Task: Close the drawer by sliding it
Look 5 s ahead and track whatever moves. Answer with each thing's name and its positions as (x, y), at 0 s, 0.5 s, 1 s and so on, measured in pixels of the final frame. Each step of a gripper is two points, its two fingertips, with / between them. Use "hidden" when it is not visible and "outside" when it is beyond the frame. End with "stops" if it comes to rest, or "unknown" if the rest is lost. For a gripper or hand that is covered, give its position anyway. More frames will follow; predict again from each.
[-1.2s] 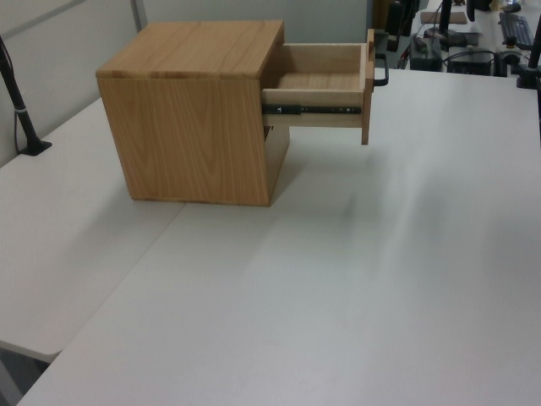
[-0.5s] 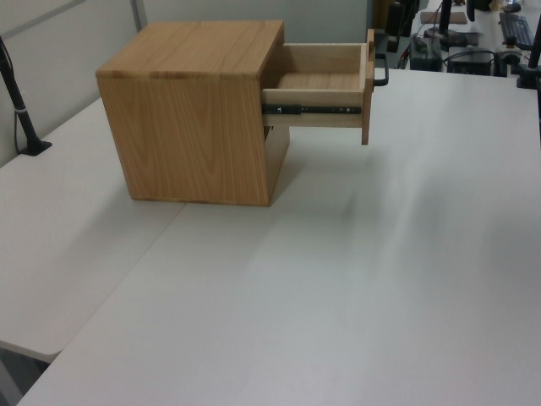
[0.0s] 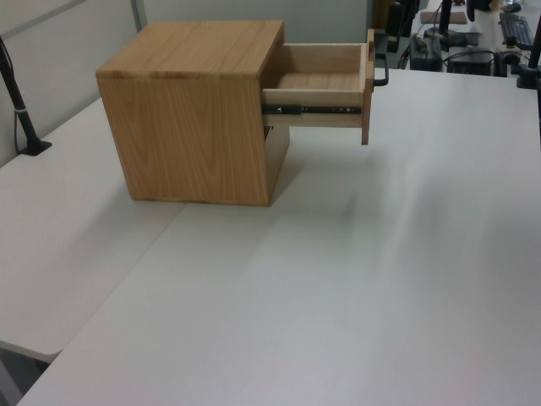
wooden drawer with black handle: (311, 85) (311, 85) (311, 85) (311, 85) (311, 85) (303, 85) (279, 85) (246, 84) (226, 84) (218, 84) (218, 84)
gripper: (404, 38)/(392, 52) (402, 42)/(399, 57) (404, 54)/(404, 61) (408, 67)/(408, 68) (401, 74)/(401, 74) (388, 79)/(388, 79) (362, 82)/(362, 82) (322, 83)/(322, 83) (294, 78)/(294, 78) (293, 77)/(293, 77) (341, 76)/(341, 76)

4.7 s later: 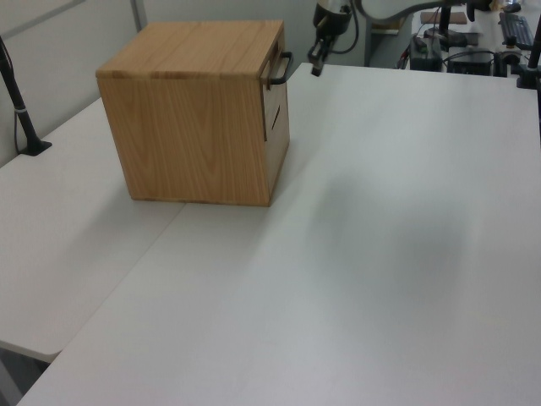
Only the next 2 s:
gripper: (315, 74)/(314, 74) (371, 67)/(371, 67) (409, 59)/(409, 59) (414, 54)/(411, 58) (417, 44)/(408, 57)

